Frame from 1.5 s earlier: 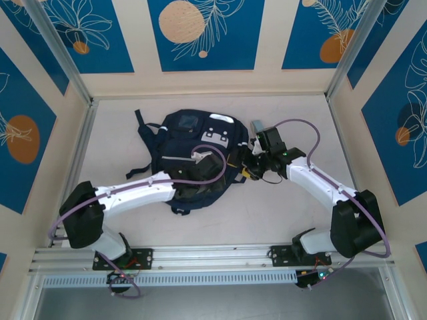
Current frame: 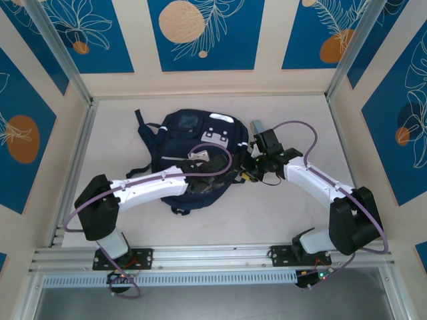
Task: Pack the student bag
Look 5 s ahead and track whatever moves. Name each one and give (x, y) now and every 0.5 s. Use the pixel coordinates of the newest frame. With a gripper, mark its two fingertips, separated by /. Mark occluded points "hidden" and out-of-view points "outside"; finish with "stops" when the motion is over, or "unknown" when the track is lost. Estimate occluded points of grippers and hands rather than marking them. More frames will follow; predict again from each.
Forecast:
left gripper: (223, 182)/(221, 185) (222, 184)/(220, 187) (220, 185)/(218, 188) (206, 187)/(204, 190) (196, 186)/(194, 189) (191, 184)/(189, 187) (187, 181)/(185, 185) (183, 179)/(182, 182) (179, 175)/(178, 179) (174, 168)/(173, 175) (169, 161)/(167, 171)
right gripper: (234, 167)/(241, 175) (231, 167)/(237, 174) (229, 167)/(232, 172) (225, 164)/(229, 169) (224, 163)/(230, 169) (226, 162)/(235, 173) (228, 162)/(240, 176) (225, 160)/(232, 168) (229, 154)/(234, 157) (241, 141)/(250, 143) (254, 129)/(267, 129)

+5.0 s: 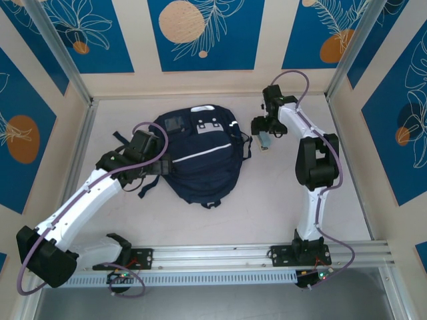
navy blue backpack: (198, 153) (198, 153) (198, 153) (198, 153) (198, 153) (197, 153) (197, 153) (197, 153) (205, 158) stops
light blue pencil case: (261, 135) (263, 134) (266, 133) (267, 134) (266, 144) (266, 146) (265, 148) (258, 150) (238, 157) (227, 152) (215, 147)
left gripper: (169, 161)/(167, 171) (181, 162)/(177, 171) (192, 162)/(187, 171) (203, 163)/(196, 171) (212, 167)/(204, 173) (211, 166)/(205, 170) (207, 162)/(204, 164) (205, 157)/(202, 159) (216, 150)/(213, 151) (219, 148)/(216, 149) (216, 143)/(214, 144)
right gripper: (254, 129)/(267, 129) (257, 129)/(267, 131) (261, 130)/(267, 133) (264, 132)/(267, 137) (264, 142)/(267, 146) (264, 144)/(267, 149) (262, 146)/(266, 150) (258, 148)/(261, 153) (242, 153)/(245, 160) (231, 149)/(235, 158) (221, 145)/(222, 153)

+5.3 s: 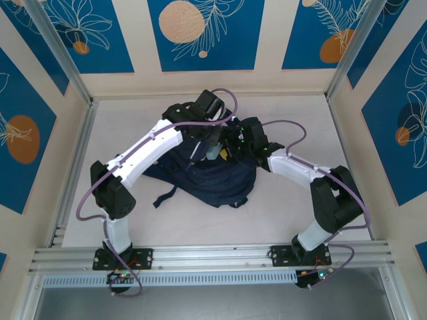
left gripper: (216, 141)/(213, 142) (215, 141)/(212, 142) (219, 137)/(215, 143) (216, 141)/(212, 151) (196, 169)/(191, 180) (198, 176)/(191, 184) (197, 179)/(189, 185) (192, 180)/(189, 183) (190, 179)/(188, 182) (189, 180)/(187, 182) (200, 182)/(198, 185)
right gripper: (220, 143)/(220, 153) (222, 145)/(220, 154) (230, 146)/(232, 157) (237, 147)/(246, 161) (238, 151)/(258, 169) (228, 153)/(249, 169) (226, 154)/(247, 170) (221, 159)/(238, 172) (211, 163)/(221, 172) (205, 164)/(209, 169) (204, 164)/(207, 169)

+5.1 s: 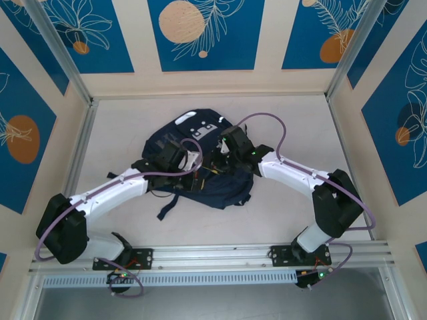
navy blue backpack: (199, 159) (199, 159) (199, 159) (199, 159) (199, 159) (199, 159) (198, 159) (197, 159) (192, 159) (187, 159) (187, 159)
left gripper: (203, 183)/(201, 186) (200, 169)/(197, 179) (184, 161)/(176, 172) (185, 162)/(175, 173) (185, 163)/(178, 174) (185, 164)/(180, 173) (181, 162)/(177, 170) (177, 160)/(174, 167) (169, 160)/(166, 166) (165, 165)/(161, 172) (165, 170)/(161, 175)
right gripper: (204, 164)/(207, 169) (216, 165)/(225, 172) (197, 187)/(205, 194) (197, 190)/(203, 194) (198, 192)/(202, 195) (200, 192)/(203, 194) (203, 188)/(207, 191) (206, 184)/(210, 187) (193, 181)/(197, 185) (178, 180)/(181, 183) (187, 181)/(190, 184)

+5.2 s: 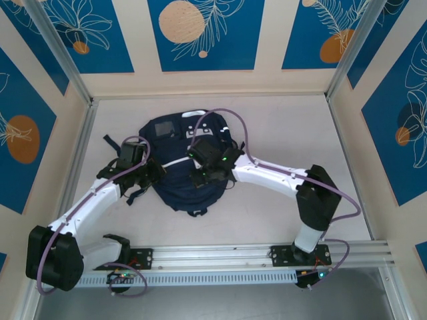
navy blue backpack: (187, 159) (183, 160) (179, 161) (176, 162) (177, 161) (180, 161) (198, 163) (212, 164) stops
left gripper: (165, 171)/(161, 175) (164, 170)/(161, 175) (164, 170)/(160, 175) (161, 171)/(158, 176) (158, 173)/(155, 178) (163, 171)/(159, 177) (170, 162)/(164, 172) (154, 157)/(134, 156) (140, 160)/(107, 159) (142, 164)/(105, 168) (149, 163)/(114, 163)
right gripper: (193, 182)/(197, 185) (188, 183)/(191, 186) (182, 184)/(186, 187) (184, 185)/(188, 189) (195, 180)/(199, 183) (205, 170)/(208, 173) (228, 164)/(230, 168) (261, 145)/(278, 151) (277, 150)/(308, 156) (277, 160)/(313, 166) (271, 153)/(307, 159)

